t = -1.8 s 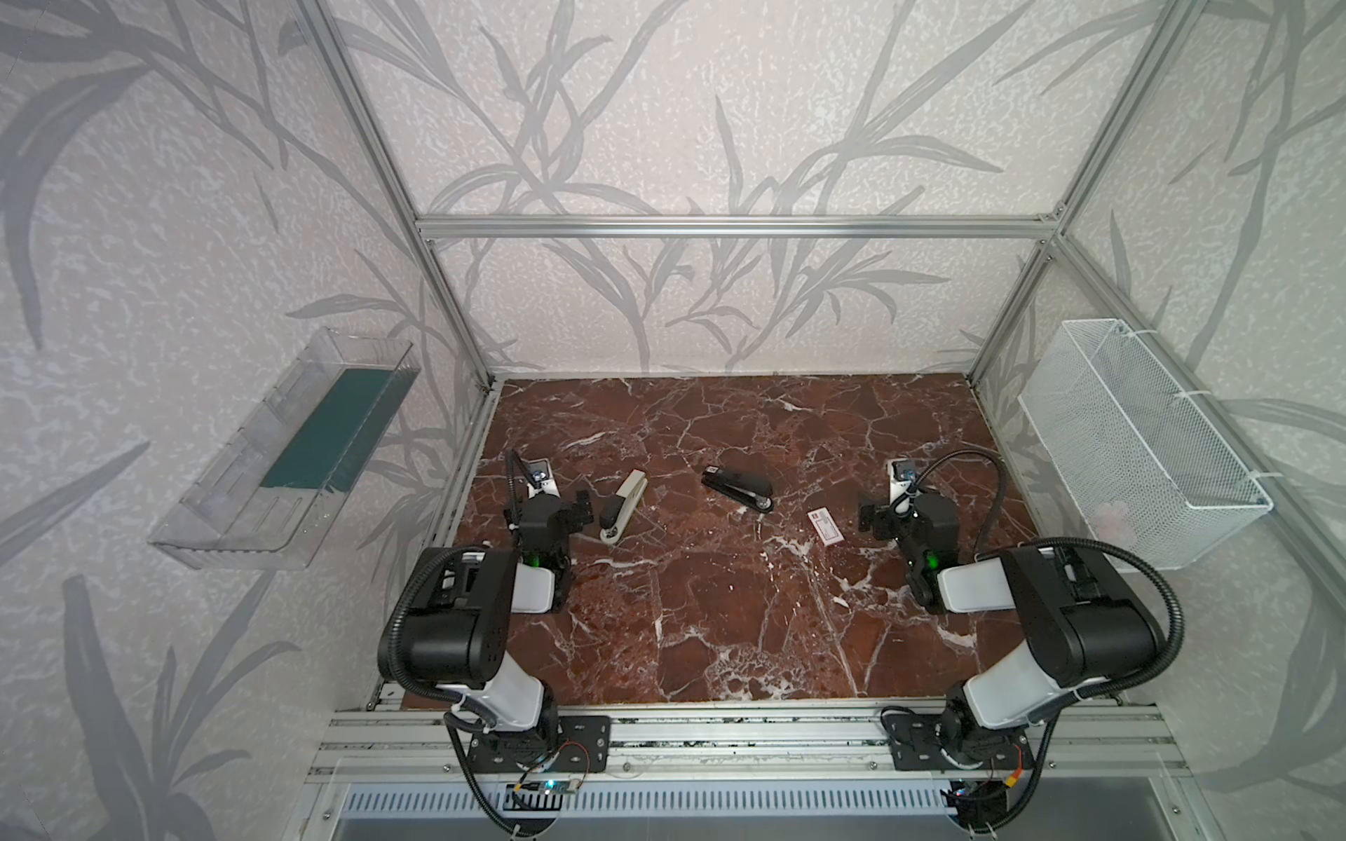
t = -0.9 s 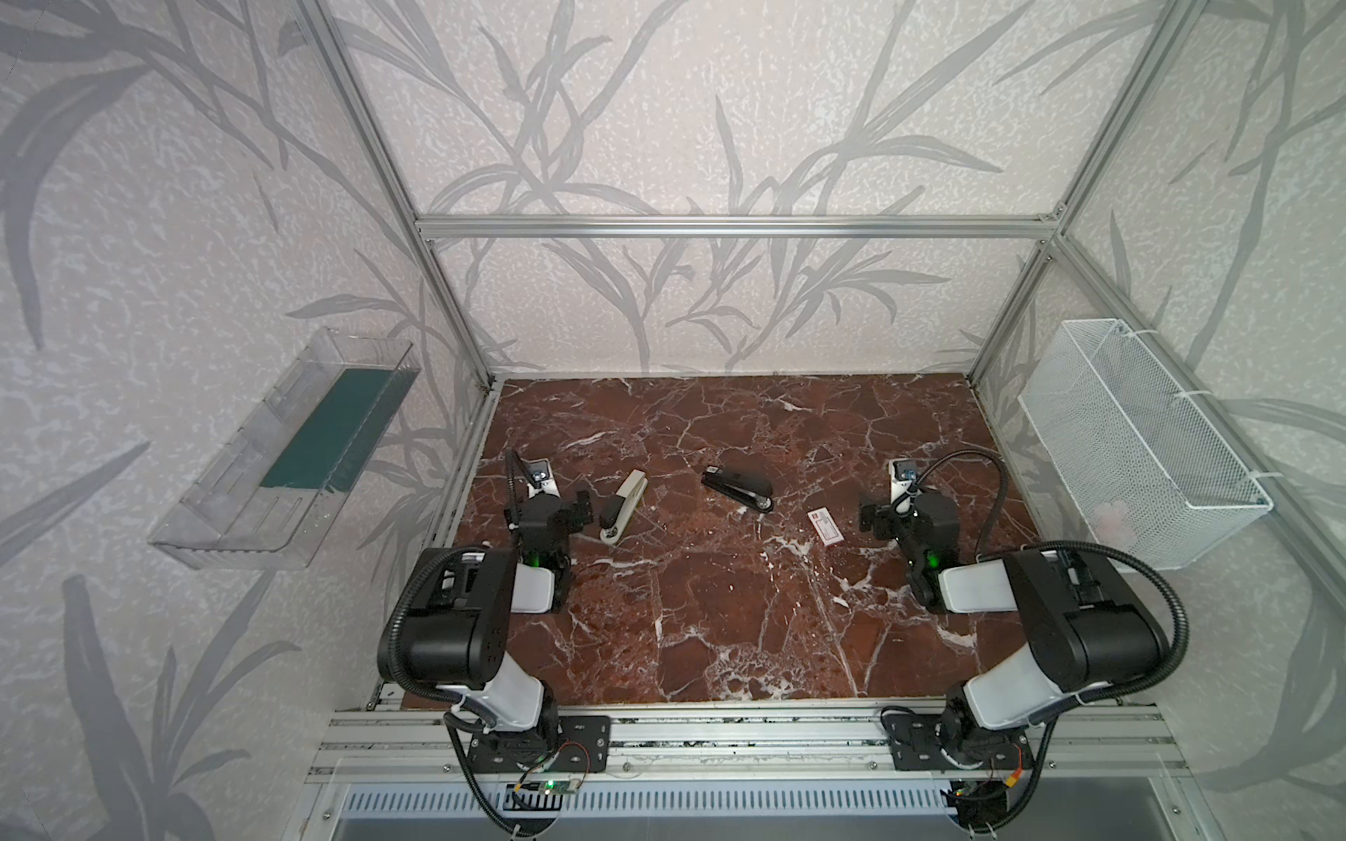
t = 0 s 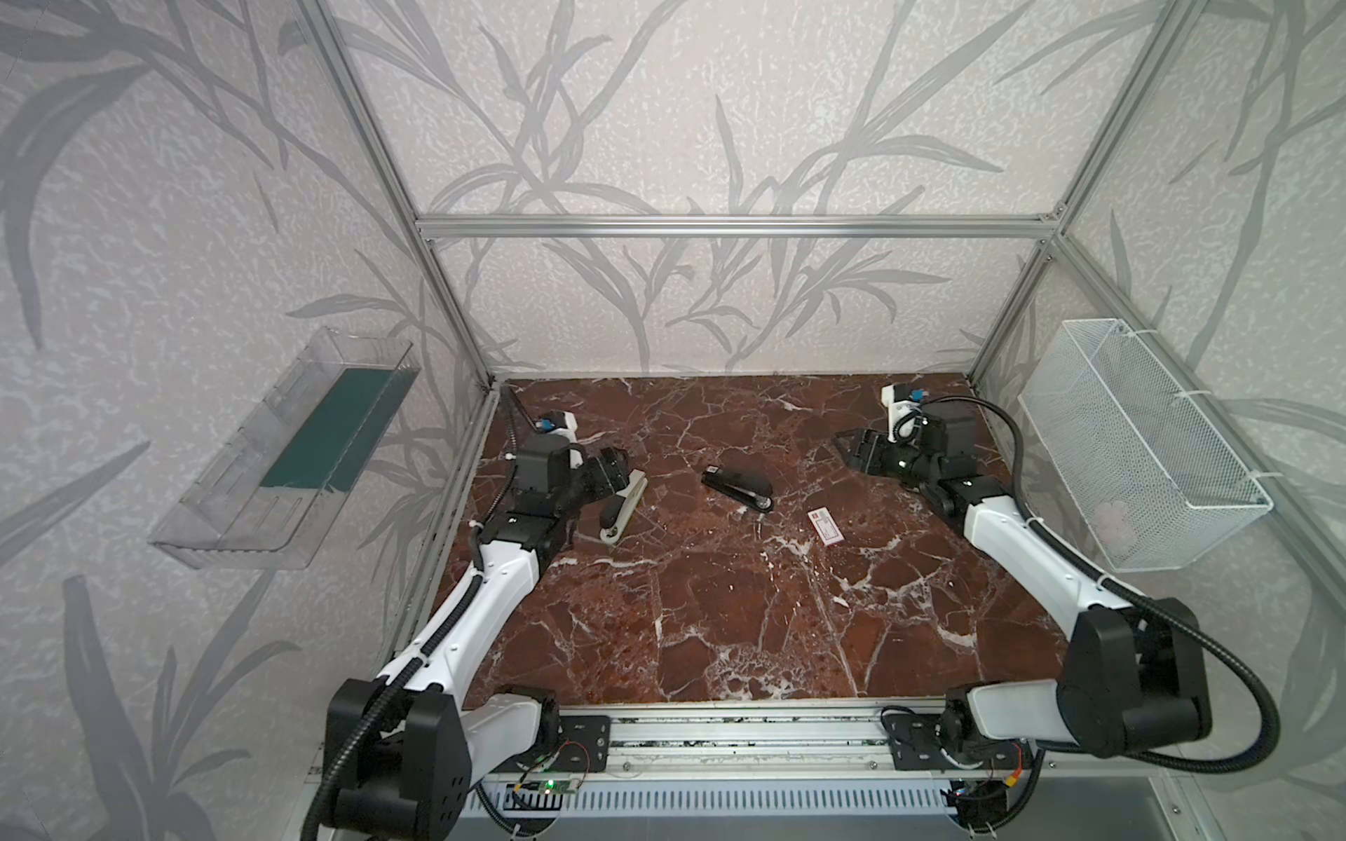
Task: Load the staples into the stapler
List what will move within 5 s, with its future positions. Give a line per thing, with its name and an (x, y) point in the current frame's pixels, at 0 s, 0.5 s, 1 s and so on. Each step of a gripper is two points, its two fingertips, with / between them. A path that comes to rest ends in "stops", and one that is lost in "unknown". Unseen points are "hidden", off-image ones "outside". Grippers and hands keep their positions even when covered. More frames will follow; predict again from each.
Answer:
black stapler: (738, 488) (738, 488) (734, 492) (728, 494) (734, 507) stops
robot's left gripper: (590, 466)/(626, 453) (633, 523)/(668, 511) (636, 517)/(671, 505) (647, 512)/(681, 501) (656, 523)/(690, 513) (663, 528)/(696, 518) (703, 523)/(740, 516) (711, 524)/(746, 519) (725, 525)/(745, 523) (725, 528)/(737, 527) (724, 514)/(736, 513)
robot's right gripper: (833, 436)/(859, 440) (752, 471)/(777, 468) (739, 494)/(760, 488) (735, 494)/(744, 489) (734, 514)/(749, 510) (726, 528)/(745, 524) (770, 531)/(791, 528) (774, 559)/(794, 556) (768, 553)/(786, 551) (748, 552)/(762, 552) (733, 539)/(743, 544)

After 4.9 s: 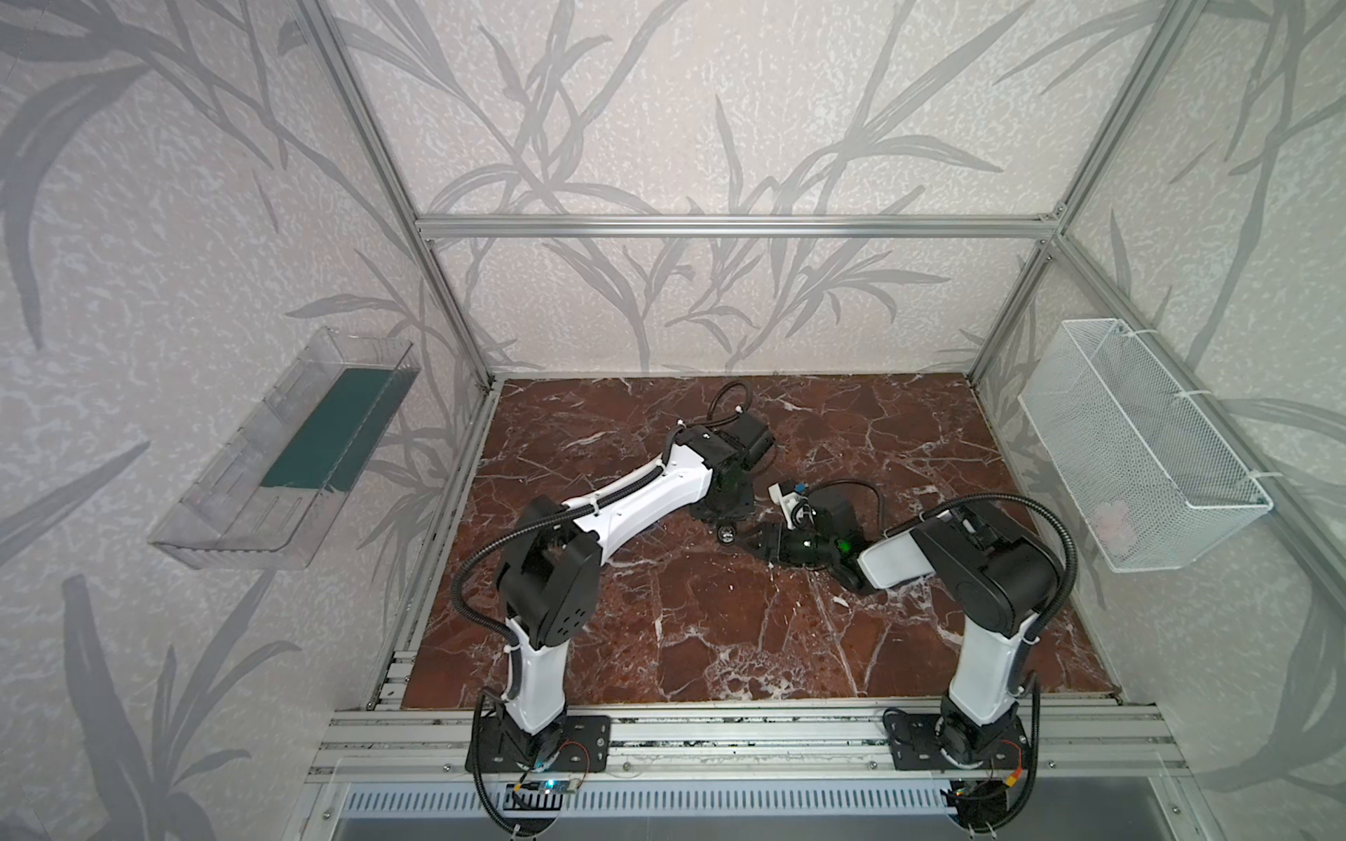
black stapler: (730, 511) (731, 511) (732, 508) (731, 505) (730, 502) (723, 496) (719, 494) (711, 492) stops
robot's left gripper: (724, 516)/(736, 515) (727, 518)/(739, 516) (725, 512)/(737, 510) (718, 495)/(730, 492) (710, 470)/(722, 467) (697, 446)/(708, 442) (693, 439)/(703, 435) (689, 440)/(699, 435) stops
robot's right gripper: (735, 541)/(745, 545) (731, 541)/(738, 545) (730, 537)/(732, 538) (733, 541)/(735, 542) (739, 551)/(740, 552) (742, 562)/(743, 562) (743, 565)/(744, 565) (744, 564)/(745, 565) (757, 567)/(760, 570) (749, 522)/(762, 523) (704, 518)/(725, 512)

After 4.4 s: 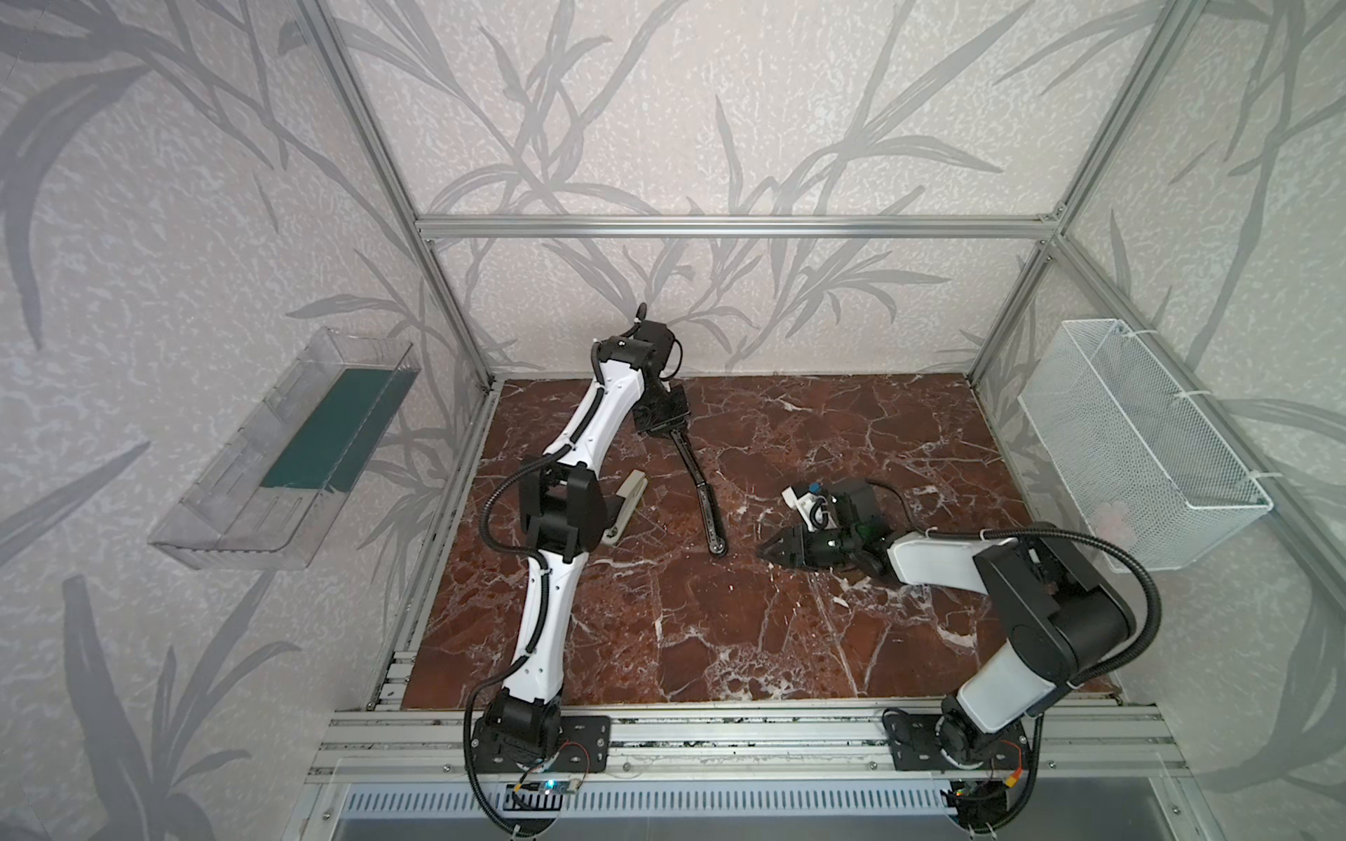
robot's left gripper: (678, 434)/(688, 430) (681, 436)/(691, 432) (680, 436)/(690, 431) (670, 434)/(679, 429) (664, 441)/(672, 434) (662, 446)/(670, 439) (653, 449)/(670, 436) (642, 445)/(663, 430) (635, 488)/(658, 473) (604, 493)/(631, 479) (606, 487)/(635, 481)
robot's right gripper: (758, 553)/(768, 556) (711, 504)/(728, 501) (712, 528)/(727, 522) (717, 528)/(726, 524) (720, 530)/(727, 526) (720, 531)/(728, 527) (722, 532)/(729, 528) (734, 536)/(742, 533) (727, 524)/(734, 522) (710, 496)/(727, 492) (732, 509)/(754, 502)

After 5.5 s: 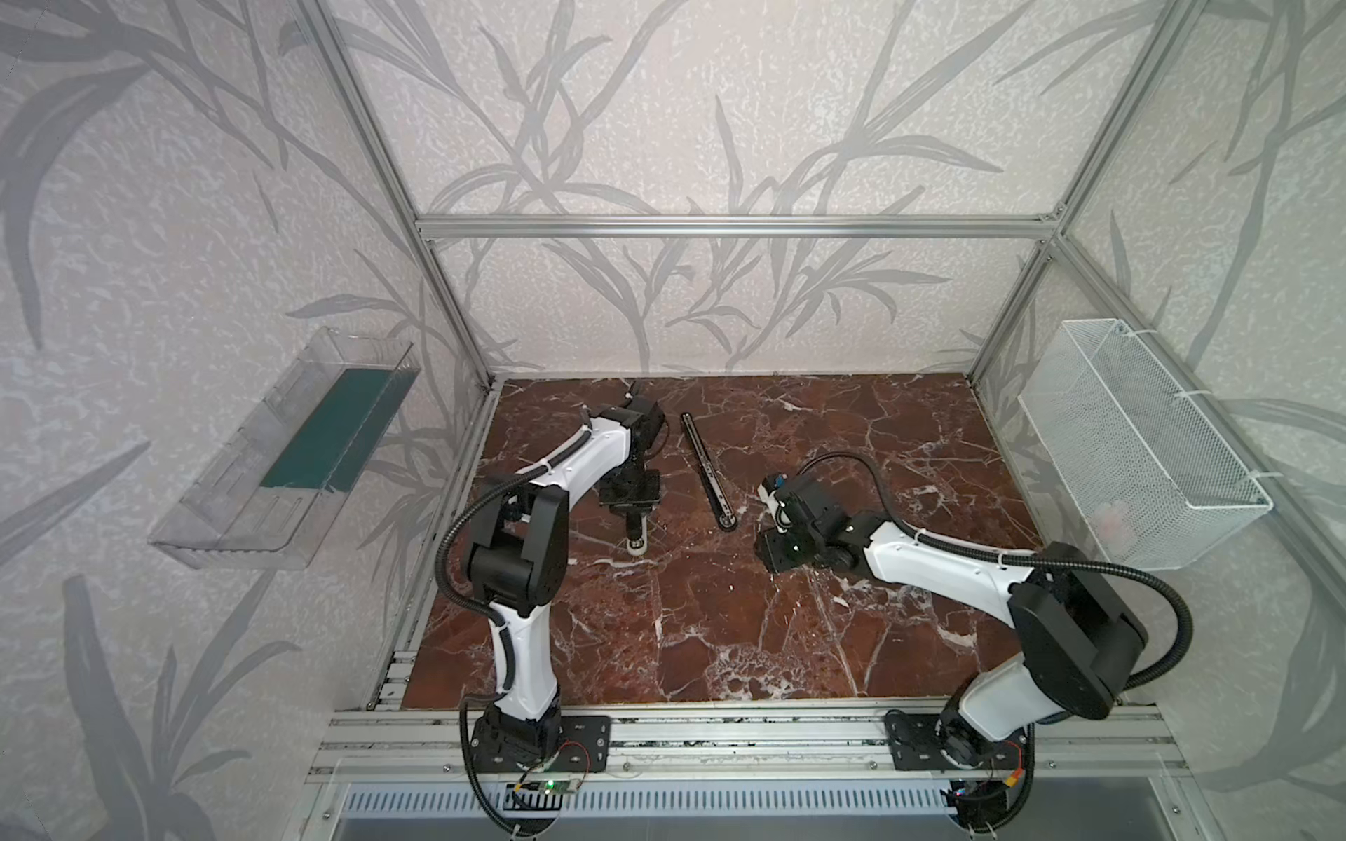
beige stapler: (633, 517) (672, 540) (681, 545) (681, 545) (697, 543) (699, 542) (699, 542) (700, 542) (700, 544) stops
robot's left gripper: (630, 515)/(644, 514) (668, 537)/(680, 535) (667, 529)/(690, 525) (646, 532)/(673, 534) (679, 563)/(704, 566) (691, 532)/(712, 545) (708, 529)/(715, 551) (715, 537)/(715, 558) (726, 535)/(723, 557) (731, 542)/(728, 557) (732, 547)/(730, 558)
robot's right gripper: (755, 549)/(775, 542) (742, 551)/(762, 543) (737, 559)/(755, 550) (728, 572)/(745, 560) (730, 579)/(747, 566) (751, 576)/(768, 566) (751, 578)/(766, 569) (745, 583)/(760, 577) (740, 580)/(754, 574) (737, 577)/(751, 572) (741, 564)/(754, 562)

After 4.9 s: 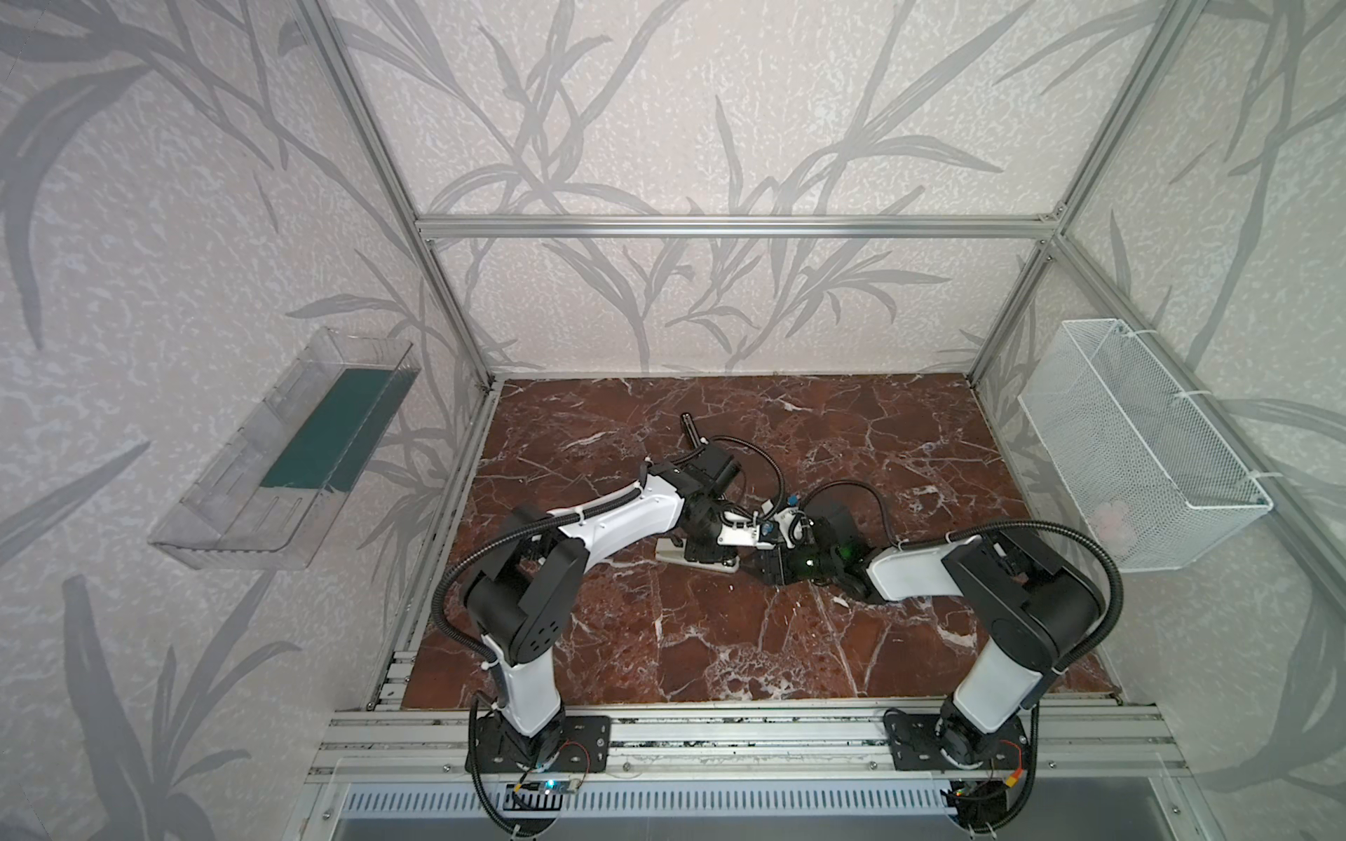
beige stapler: (698, 553) (699, 554) (702, 551) (708, 550) (714, 549) (716, 549) (719, 549) (723, 550) (728, 551) (732, 551) (750, 546)
robot's left gripper: (732, 545)/(729, 560) (732, 544)/(731, 556) (726, 532)/(729, 544) (732, 523)/(735, 534) (735, 526)/(738, 537) (734, 525)/(738, 537) (719, 527)/(724, 538) (701, 526)/(708, 537) (696, 526)/(703, 536) (675, 538)/(684, 548) (653, 537)/(653, 537)
robot's right gripper: (740, 565)/(754, 562) (738, 556)/(750, 555) (735, 551)/(747, 550) (757, 556)/(772, 555) (756, 540)/(768, 542) (746, 537)/(752, 539) (754, 537)/(755, 538) (761, 536)/(763, 537) (762, 535)/(764, 536) (772, 534)/(774, 535) (784, 526)/(786, 528)

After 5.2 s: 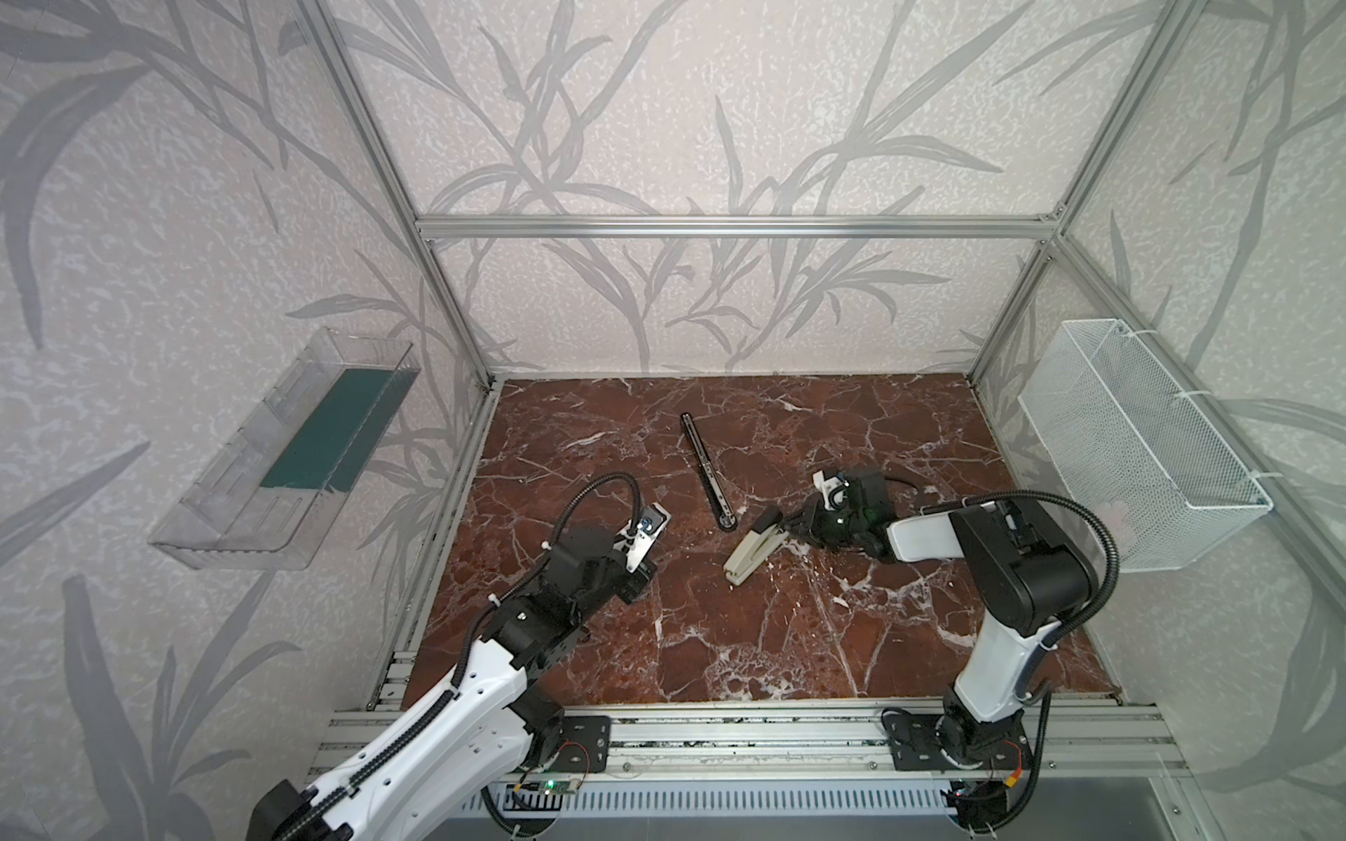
beige stapler: (757, 545) (752, 553) (749, 559) (749, 560) (753, 561) (765, 564) (772, 565) (761, 560) (751, 555) (739, 543) (726, 528)
robot's left gripper: (652, 537)/(653, 538) (686, 537)/(698, 548) (720, 561)/(731, 571) (704, 558)/(720, 565) (720, 577)/(733, 583) (753, 595)/(765, 603) (693, 544)/(710, 543) (703, 531)/(721, 526) (724, 528)/(731, 526) (727, 525)/(732, 523) (719, 515)/(720, 514)
robot's right gripper: (784, 526)/(786, 528) (780, 532)/(783, 534) (793, 544)/(804, 546) (783, 542)/(800, 543) (762, 535)/(782, 538) (751, 532)/(765, 531) (755, 539)/(767, 535) (741, 527)/(750, 520) (735, 535)/(743, 525) (733, 535)/(740, 524) (750, 516)/(758, 506)

